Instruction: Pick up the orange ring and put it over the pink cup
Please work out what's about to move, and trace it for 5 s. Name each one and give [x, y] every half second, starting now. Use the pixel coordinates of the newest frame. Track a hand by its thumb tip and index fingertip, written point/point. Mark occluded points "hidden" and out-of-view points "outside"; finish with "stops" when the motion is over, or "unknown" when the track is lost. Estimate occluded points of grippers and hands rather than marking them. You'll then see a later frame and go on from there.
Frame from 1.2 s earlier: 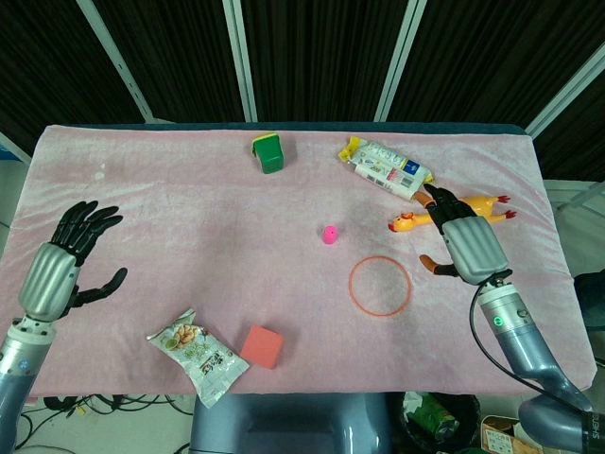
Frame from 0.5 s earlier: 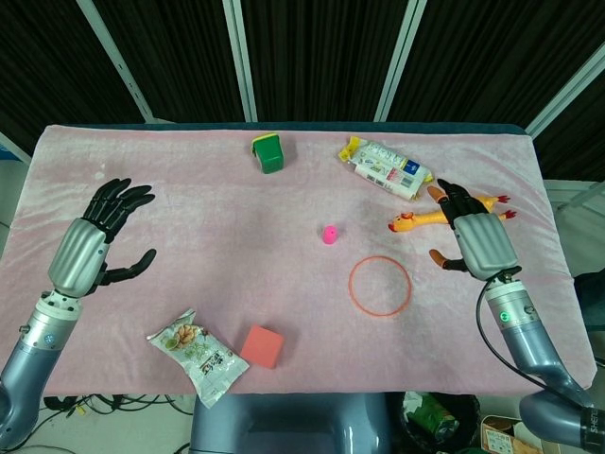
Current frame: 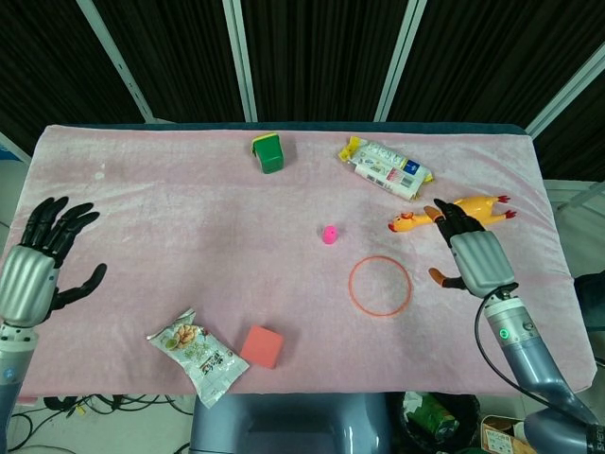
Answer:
orange ring: [380, 286] [380, 286] [380, 286] [380, 286] [380, 286] [379, 286] [380, 287] [379, 287] [378, 277] [377, 257] [360, 234]
left robot hand: [104, 265]/[99, 214] [56, 300]/[44, 251] [36, 318]/[23, 270] stops
right robot hand: [430, 270]/[424, 207] [400, 307]/[392, 264] [373, 329]/[367, 307] [377, 324]/[374, 311] [382, 319]/[381, 311] [381, 318]/[381, 312] [382, 319]/[383, 314] [382, 317]/[383, 313] [382, 307]/[383, 303] [382, 287]/[383, 284] [365, 263]/[366, 259]

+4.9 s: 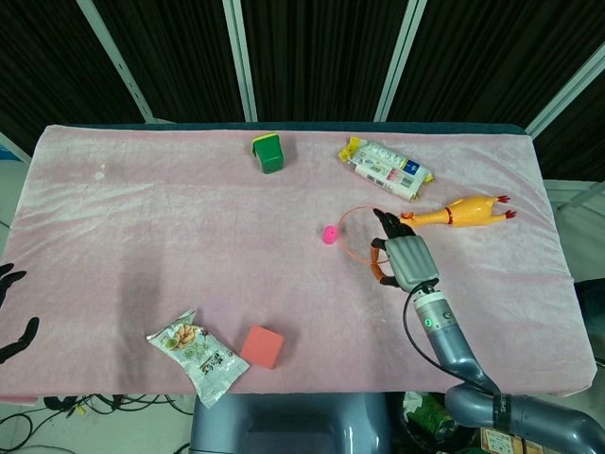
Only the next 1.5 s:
orange ring: [367, 235] [336, 234] [326, 245] [327, 244]
left robot hand: [36, 318]/[26, 272] [29, 317]/[18, 271] [25, 317]/[13, 272] [24, 318]/[11, 272]
right robot hand: [372, 264]/[373, 260] [342, 261]/[341, 254] [335, 269]/[327, 247] [339, 273]/[331, 247]

